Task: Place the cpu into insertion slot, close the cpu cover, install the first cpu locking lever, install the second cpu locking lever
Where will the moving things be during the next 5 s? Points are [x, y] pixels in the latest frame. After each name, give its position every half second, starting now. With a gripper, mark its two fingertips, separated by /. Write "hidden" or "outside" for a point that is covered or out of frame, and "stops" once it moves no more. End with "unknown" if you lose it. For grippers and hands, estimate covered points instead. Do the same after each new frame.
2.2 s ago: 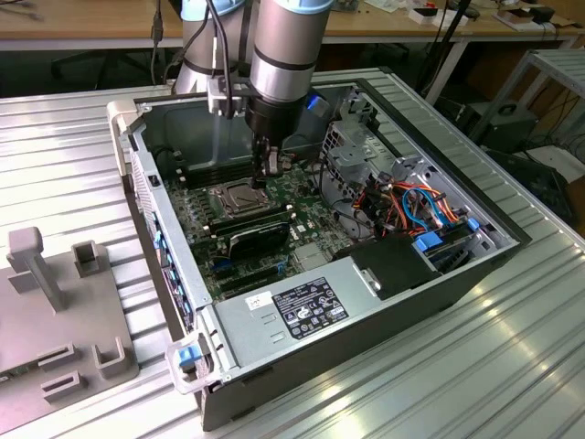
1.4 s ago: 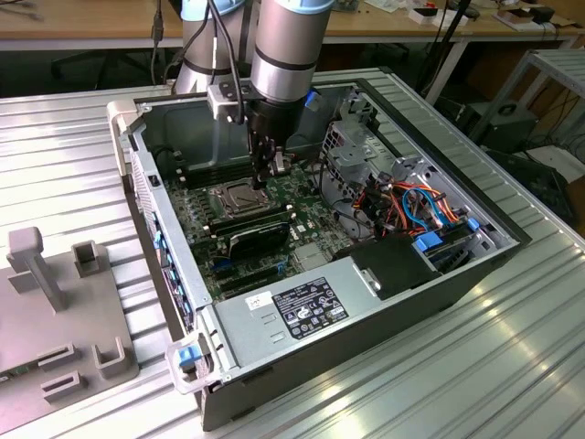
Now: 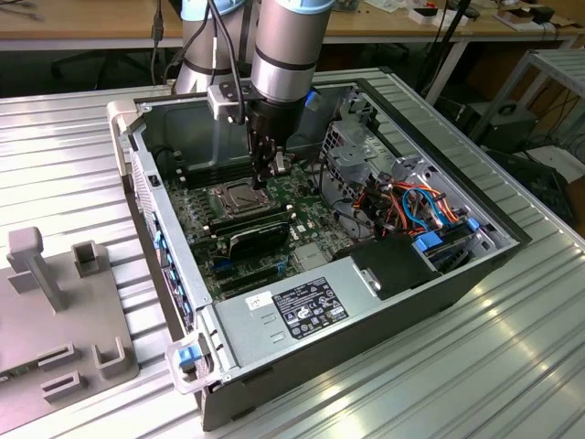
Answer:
gripper: [260, 184]/[260, 184] [259, 184]/[259, 184] [259, 184]/[259, 185] [259, 185]/[259, 186] [260, 189]/[260, 189] [260, 191]/[260, 192] [256, 196]/[256, 196] [251, 199]/[251, 199] [244, 202]/[245, 202] [238, 205]/[238, 205] [233, 207]/[233, 208]

